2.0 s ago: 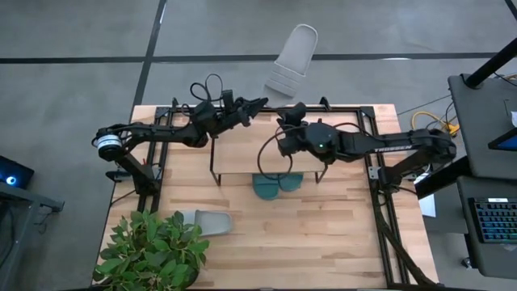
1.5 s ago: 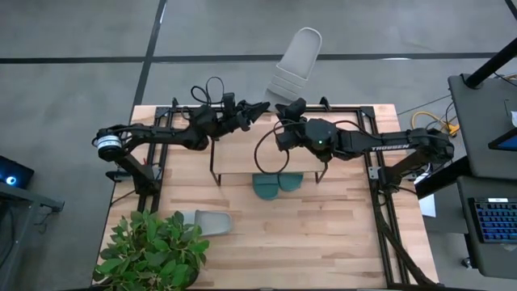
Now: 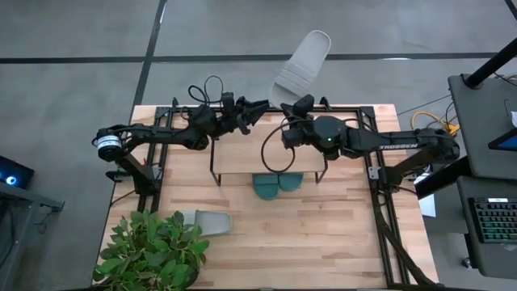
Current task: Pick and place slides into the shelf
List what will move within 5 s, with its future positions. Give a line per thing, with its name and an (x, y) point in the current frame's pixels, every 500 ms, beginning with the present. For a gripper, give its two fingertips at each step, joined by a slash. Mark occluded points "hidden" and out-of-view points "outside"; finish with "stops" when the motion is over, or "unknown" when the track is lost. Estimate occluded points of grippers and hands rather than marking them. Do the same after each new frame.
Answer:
light grey slide sandal: (300, 70) (302, 92) (301, 128) (299, 142) (301, 151) (305, 155) stops
robot's left gripper: (268, 101)/(268, 104) (268, 104)/(267, 108) (263, 105)/(261, 109) (260, 110)/(257, 115) (260, 116)/(258, 121) stops
robot's right gripper: (281, 105)/(281, 105) (293, 122)/(293, 122) (300, 158)/(300, 158) (299, 168)/(299, 168) (302, 177)/(302, 177) (309, 184)/(309, 184) (308, 184)/(308, 184) (310, 183)/(309, 183) (311, 186)/(309, 179) (312, 184)/(310, 174) (310, 173)/(310, 165)

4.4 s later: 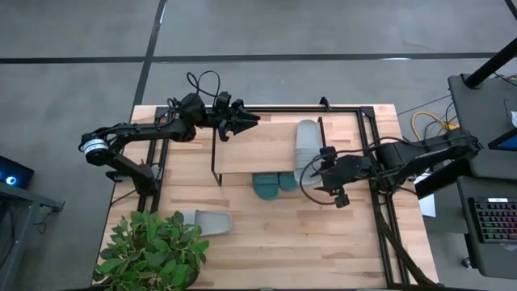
robot's left gripper: (260, 118)/(257, 122) (259, 118)/(257, 122) (259, 120)/(257, 124) (259, 120)/(257, 124) (259, 120)/(257, 124) (259, 120)/(257, 124) (259, 120)/(257, 124) (259, 120)/(257, 124) (253, 125)/(249, 130) (229, 122)/(227, 130) (212, 127)/(211, 133)
robot's right gripper: (313, 188)/(311, 177) (308, 177)/(308, 169) (308, 170)/(309, 163) (310, 166)/(310, 164) (311, 171)/(311, 171) (315, 171)/(315, 171) (316, 172)/(316, 170) (318, 175)/(319, 168) (334, 166)/(336, 159) (337, 174)/(339, 167) (336, 173)/(338, 167)

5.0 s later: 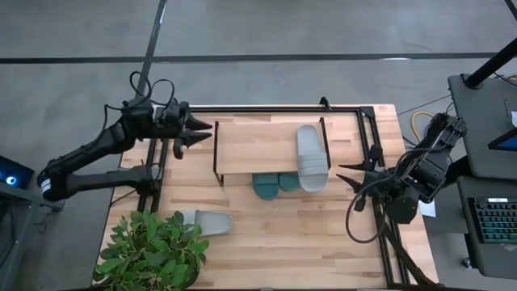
robot's left gripper: (212, 127)/(211, 133) (201, 142)/(201, 145) (180, 161)/(184, 162) (170, 175)/(175, 175) (173, 175)/(178, 176) (173, 174)/(179, 174) (183, 178)/(189, 179) (181, 193)/(187, 194) (174, 210)/(181, 211) (171, 215)/(177, 216) (180, 215)/(185, 216)

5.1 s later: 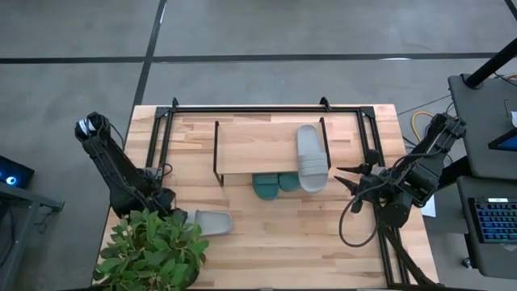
light grey slide sandal: (199, 223) (199, 223) (199, 223) (202, 222) (208, 224) (213, 224) (215, 224) (217, 223) (218, 222) (219, 220) (218, 215)
robot's left gripper: (181, 216)/(186, 218) (175, 226)/(180, 228) (172, 227)/(176, 230) (179, 226)/(183, 229) (189, 228)/(192, 231) (192, 227)/(194, 231) (197, 229)/(199, 232) (199, 226)/(201, 230) (200, 226)/(200, 227) (202, 224)/(202, 224) (198, 222)/(198, 222)

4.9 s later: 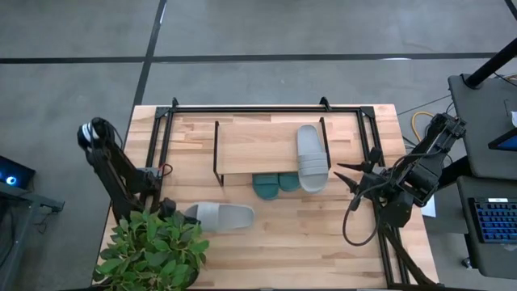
light grey slide sandal: (219, 217) (217, 206) (213, 190) (209, 177) (204, 165) (197, 153) (190, 141) (196, 136) (205, 133) (215, 131) (219, 136)
robot's left gripper: (199, 223)/(199, 223) (195, 213)/(195, 213) (193, 199)/(193, 199) (189, 189)/(189, 189) (184, 176)/(184, 176) (172, 161)/(172, 161) (168, 165)/(168, 165) (178, 159)/(178, 159) (193, 149)/(193, 149) (195, 150)/(195, 150) (199, 155)/(199, 155)
robot's right gripper: (334, 171)/(336, 165) (329, 179)/(332, 172) (321, 181)/(324, 171) (317, 177)/(319, 167) (317, 177)/(319, 167) (312, 167)/(315, 157) (299, 149)/(300, 137) (280, 160)/(279, 147) (263, 164)/(261, 152) (280, 147)/(279, 134) (276, 135)/(275, 122)

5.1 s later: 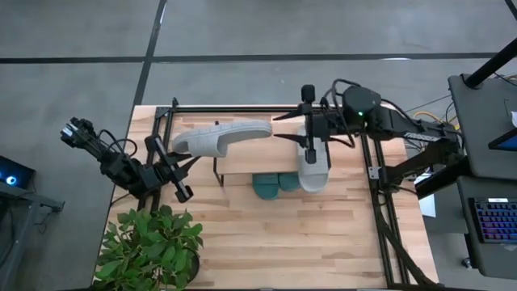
light grey slide sandal: (220, 137) (218, 137) (219, 137) (219, 137) (220, 137) (221, 137) (236, 114) (252, 91) (261, 90) (284, 85) (291, 88)
robot's left gripper: (199, 155)/(199, 155) (200, 154)/(200, 154) (200, 153)/(200, 153) (201, 155)/(201, 155) (200, 156)/(200, 156) (201, 154)/(201, 154) (193, 136)/(201, 146) (199, 138)/(206, 147) (225, 129)/(231, 140) (252, 130)/(252, 140) (258, 112)/(257, 118)
robot's right gripper: (274, 133)/(273, 120) (268, 135)/(265, 122) (269, 138)/(266, 126) (264, 137)/(262, 125) (259, 134)/(258, 127) (258, 129)/(258, 126) (268, 111)/(268, 109) (284, 87)/(285, 86) (294, 86)/(294, 84) (316, 83)/(316, 82) (326, 88)/(326, 86)

